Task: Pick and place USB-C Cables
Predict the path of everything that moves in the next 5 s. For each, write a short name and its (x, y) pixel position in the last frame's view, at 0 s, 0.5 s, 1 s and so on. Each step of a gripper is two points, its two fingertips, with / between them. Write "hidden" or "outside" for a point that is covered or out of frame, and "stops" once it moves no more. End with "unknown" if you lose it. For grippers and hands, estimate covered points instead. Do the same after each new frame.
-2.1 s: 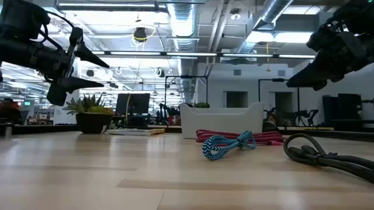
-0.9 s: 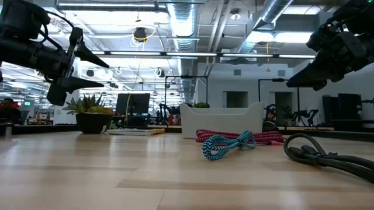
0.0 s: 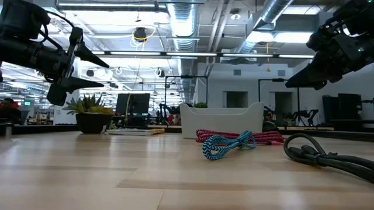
robot's left gripper: (103, 86)/(109, 69) (101, 83)/(108, 68) (101, 82)/(108, 69) (101, 83)/(108, 69) (104, 86)/(107, 71) (104, 85)/(108, 72) (109, 61)/(108, 43) (104, 5)/outside (94, 11)/outside (96, 15)/outside (99, 18)/outside
robot's right gripper: (287, 82)/(285, 86) (287, 81)/(286, 87) (286, 80)/(286, 87) (286, 80)/(286, 88) (286, 80)/(286, 88) (286, 80)/(286, 88) (278, 45)/(277, 55) (278, 18)/(278, 28) (324, 45)/(319, 57) (295, 108)/(285, 112) (266, 125)/(256, 123)

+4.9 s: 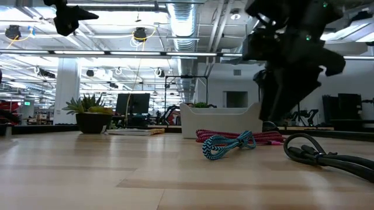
red braided cable: (240, 138) (240, 138) (240, 138) (242, 86) (270, 66) (294, 72) (256, 36) (227, 4) (210, 16) (209, 31) (221, 27)
robot's left gripper: (99, 18)/outside (98, 18)/outside (99, 19)/outside (99, 20)/outside (103, 11)/outside (109, 26)/(110, 2) (125, 22)/(127, 1) outside outside outside (184, 17)/(183, 6)
robot's right gripper: (272, 121)/(262, 120) (266, 145)/(256, 141) (265, 147)/(263, 146) (253, 104)/(253, 104) (314, 79)/(314, 79) (312, 77)/(312, 77) (252, 38)/(253, 38) outside (204, 17)/(205, 18) (226, 48)/(227, 48) (220, 11)/(221, 12)

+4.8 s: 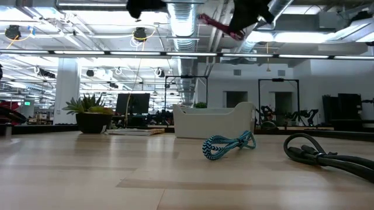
red braided cable: (221, 27) hidden (216, 2) (213, 2) (209, 4) (209, 39) (210, 80) (212, 107) (216, 114) hidden hidden
robot's left gripper: (168, 8)/outside (197, 18)/(198, 9) outside outside outside outside outside outside outside outside outside
robot's right gripper: (226, 32)/(227, 33) outside outside outside (204, 3)/(205, 3) (219, 50)/(219, 51) (218, 85)/(219, 85) (230, 110)/(231, 110) (232, 116)/(233, 116) (232, 118)/(234, 118) (225, 111)/(232, 112)

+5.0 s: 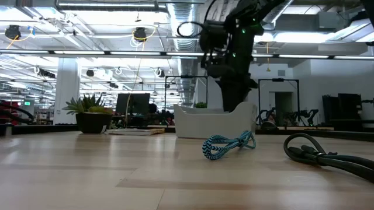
blue braided cable: (229, 145) (229, 145) (229, 145) (229, 145) (229, 145) (226, 145) (223, 143) (221, 141) hidden hidden hidden
robot's left gripper: outside (168, 76)/(173, 68) (196, 102)/(207, 93) (219, 75)/(228, 55) (201, 87)/(212, 76) (217, 128)/(233, 124) (217, 146)/(233, 150) (208, 161)/(214, 163) (192, 86)/(192, 85) outside outside
robot's right gripper: (225, 111)/(232, 112) (229, 37)/(233, 43) outside outside (284, 1)/(285, 7) outside outside outside outside outside outside

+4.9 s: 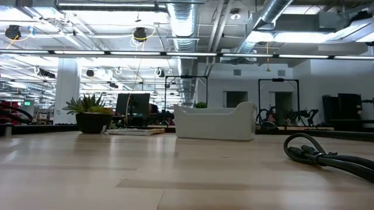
robot's left gripper: outside outside outside outside outside (194, 20)/(194, 20) (197, 11)/(197, 11) (197, 11)/(197, 11) (198, 13)/(198, 13) (198, 17)/(198, 17) (198, 20)/(198, 20)
robot's right gripper: outside (210, 23)/(216, 26) outside outside (224, 20)/(227, 27) (217, 13)/(218, 22) outside/(216, 9) outside/(211, 11) outside/(204, 9) (196, 2)/(200, 14) (198, 7)/(200, 14)

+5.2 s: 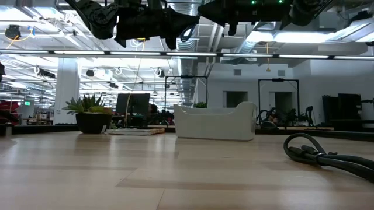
blue braided cable: (195, 16) (196, 19) (209, 24) (222, 52) (215, 91) (207, 101) hidden hidden hidden hidden hidden
robot's left gripper: (198, 20)/(198, 20) (199, 28)/(199, 27) (195, 42)/(195, 30) (174, 42)/(175, 32) (169, 38)/(169, 28) (159, 38)/(159, 30) (157, 40)/(158, 32) (157, 40)/(158, 32) (157, 39)/(158, 31) (166, 36)/(162, 23) (216, 55)/(211, 40)
robot's right gripper: (198, 10)/(199, 13) (198, 15)/(198, 16) (210, 3)/(210, 4) (222, 48)/(222, 48) (211, 84)/(211, 84) (200, 104)/(201, 104) (204, 117)/(205, 117) (203, 117)/(207, 117) (217, 43)/(221, 49) (293, 5)/(295, 17) (332, 25)/(332, 38)

